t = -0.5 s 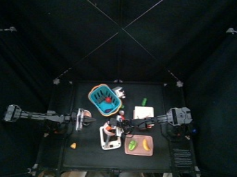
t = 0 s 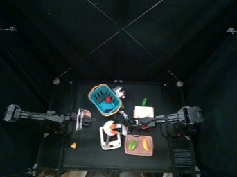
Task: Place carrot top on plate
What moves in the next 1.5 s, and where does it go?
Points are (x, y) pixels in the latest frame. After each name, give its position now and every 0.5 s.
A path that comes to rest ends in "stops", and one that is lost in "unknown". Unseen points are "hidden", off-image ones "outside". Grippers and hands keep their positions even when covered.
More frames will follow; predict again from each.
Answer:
orange toy carrot top: (113, 126) (133, 137) (139, 141) (139, 142)
robot's right gripper: (115, 126) (134, 136) (140, 141) (139, 142)

